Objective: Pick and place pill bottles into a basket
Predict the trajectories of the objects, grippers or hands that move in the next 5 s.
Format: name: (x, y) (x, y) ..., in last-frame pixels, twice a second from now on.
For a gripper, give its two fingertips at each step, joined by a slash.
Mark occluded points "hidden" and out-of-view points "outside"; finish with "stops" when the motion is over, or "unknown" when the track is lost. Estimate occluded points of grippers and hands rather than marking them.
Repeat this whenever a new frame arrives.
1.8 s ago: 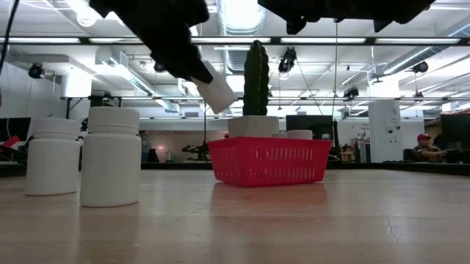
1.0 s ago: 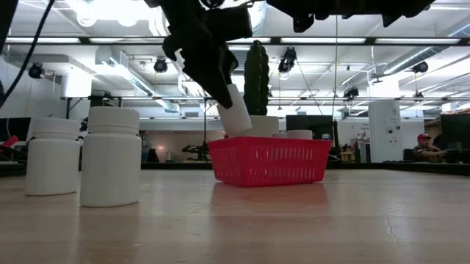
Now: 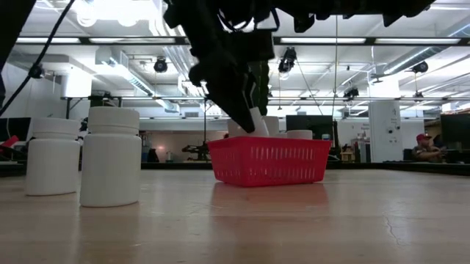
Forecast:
white pill bottle: (255, 133) (253, 142) (256, 147) (258, 147) (258, 147) (257, 154) (259, 164) (258, 167) stops
robot's left gripper: (251, 129)/(248, 130) (251, 134)/(248, 136) (251, 133)/(249, 137) (252, 132)/(250, 136) (252, 133)/(250, 137) (248, 135)/(246, 138) (248, 135)/(246, 138) (241, 137)/(227, 141) (243, 136)/(226, 142) (240, 154)/(227, 159) (256, 163)/(245, 169)

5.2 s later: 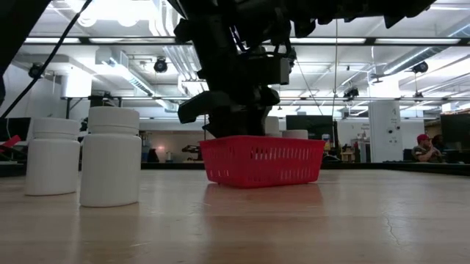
white pill bottle: (257, 167) (257, 167) (260, 167) (257, 166) (254, 165) (251, 156) (249, 118) (243, 91) (235, 86) (232, 77) (230, 69)
robot's left gripper: (256, 163)/(245, 169) (254, 170)/(243, 176) (254, 172)/(246, 177) (257, 180)/(245, 188) (258, 179)/(248, 185) (256, 163)/(249, 166) (254, 120)/(249, 122) (251, 90)/(248, 90) (231, 94)/(227, 95) (231, 72)/(229, 72) (236, 66)/(236, 67)
robot's right gripper: (270, 3)/(268, 7) (270, 3)/(268, 7) (270, 3)/(268, 6) (271, 3)/(268, 7) (270, 4)/(268, 7) (270, 4)/(268, 7) (270, 2)/(268, 6) (270, 3)/(268, 7) (271, 6)/(267, 15) (273, 11)/(264, 25) (243, 29)/(236, 37)

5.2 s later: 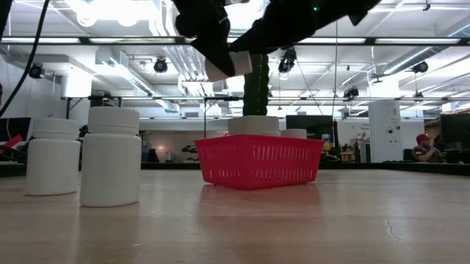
white pill bottle: (228, 65) (222, 56) (219, 51) (217, 46) (220, 39) (220, 40) (220, 41) (220, 44) (220, 45) (219, 42) (222, 50)
robot's left gripper: (231, 69)/(230, 70) (224, 58)/(223, 59) (223, 52)/(222, 52) (223, 52)/(221, 53) (225, 45)/(224, 45) (222, 50)/(221, 49) (224, 50)/(223, 49) (224, 51)/(223, 50) (223, 53)/(222, 52) (221, 54)/(222, 54) (212, 30)/(213, 25)
robot's right gripper: (231, 56)/(227, 59) (230, 50)/(226, 54) (230, 52)/(227, 55) (227, 50)/(224, 52) (227, 41)/(227, 43) (227, 44)/(227, 45) (227, 42)/(227, 44) (227, 41)/(227, 42) (227, 41)/(227, 43) (227, 38)/(226, 40) (230, 46)/(229, 48)

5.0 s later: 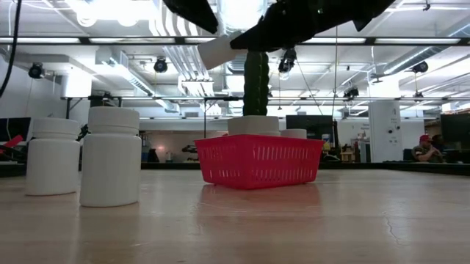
white pill bottle: (222, 50) (231, 56) (249, 60) (258, 72) (261, 96) (268, 116) (275, 124) (275, 124) (270, 133) (270, 145) (273, 147)
robot's left gripper: (212, 30)/(213, 25) (206, 13)/(209, 2) (200, 29)/(201, 20) (197, 25)/(198, 15) stops
robot's right gripper: (230, 46)/(229, 48) (239, 51)/(236, 53) (259, 51)/(252, 56) (270, 55)/(261, 60) (272, 85)/(261, 89) (275, 108)/(264, 112) (285, 116)/(273, 118) (287, 116)/(275, 118) (280, 120)/(268, 122) (280, 135)/(267, 137) (289, 135)/(272, 138)

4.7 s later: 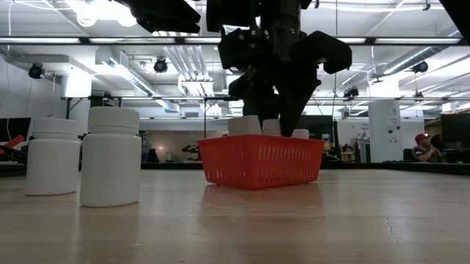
white pill bottle: (272, 147) (275, 147) (273, 151) (272, 153) (272, 154) (272, 154) (274, 154) (276, 154) stops
robot's left gripper: (196, 27)/(197, 18) (196, 27)/(197, 18) (196, 27)/(197, 18) (196, 27)/(197, 18) (196, 28)/(197, 19) (196, 29)/(197, 19) (196, 29)/(197, 19) (196, 28)/(197, 19) (196, 28)/(197, 19) (192, 31)/(192, 22) (182, 22)/(180, 11)
robot's right gripper: (284, 136)/(271, 138) (289, 135)/(272, 138) (292, 133)/(273, 137) (294, 131)/(272, 136) (277, 97)/(258, 103) (266, 92)/(242, 104) (272, 106)/(247, 115) (282, 123)/(257, 129) (290, 127)/(265, 131) (250, 94)/(225, 102) (219, 105)/(201, 111)

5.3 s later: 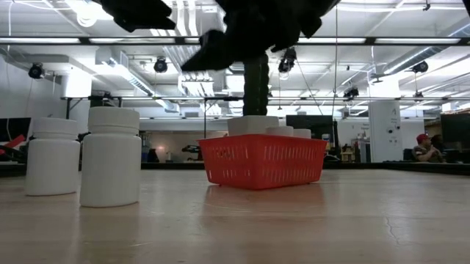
white pill bottle: (54, 157) (54, 157) (54, 157) (54, 157) (54, 157) (54, 157) (54, 157) (50, 156) (66, 135) (116, 99) (157, 81)
robot's left gripper: (173, 22)/(170, 10) (163, 15)/(156, 1) (147, 8)/outside (136, 41)/(103, 28) (114, 77)/(64, 67) (100, 120)/(49, 117) (85, 143)/(30, 143) (77, 140)/(47, 140) (90, 112)/(62, 109) (142, 92)/(123, 90) (178, 58)/(162, 55)
robot's right gripper: (196, 66)/(183, 72) (211, 22)/(204, 30) (237, 4)/(229, 14) (237, 6)/(229, 16) (237, 5)/(229, 16) (237, 5)/(229, 16) (237, 4)/(229, 16) (237, 4)/(229, 15) outside/(229, 13) outside outside

